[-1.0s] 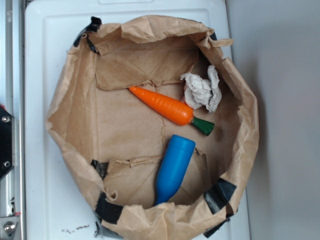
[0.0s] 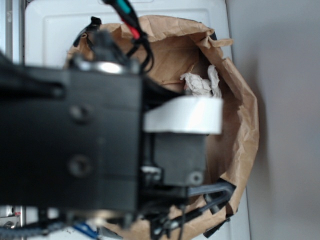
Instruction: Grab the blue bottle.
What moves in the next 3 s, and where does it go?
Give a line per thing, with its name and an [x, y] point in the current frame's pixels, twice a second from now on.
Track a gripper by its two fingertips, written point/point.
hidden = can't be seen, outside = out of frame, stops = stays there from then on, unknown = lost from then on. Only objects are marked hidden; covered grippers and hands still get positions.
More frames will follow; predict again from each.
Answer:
blue plastic bottle: hidden [174, 170] [174, 170] [172, 170] [164, 172] [154, 174] [149, 175]
black robot gripper: [138, 100]/[147, 182] [119, 120]/[166, 190] [129, 121]/[178, 184] [147, 131]/[187, 176] [154, 142]/[182, 178] [158, 152]/[173, 182] [160, 157]/[168, 184]

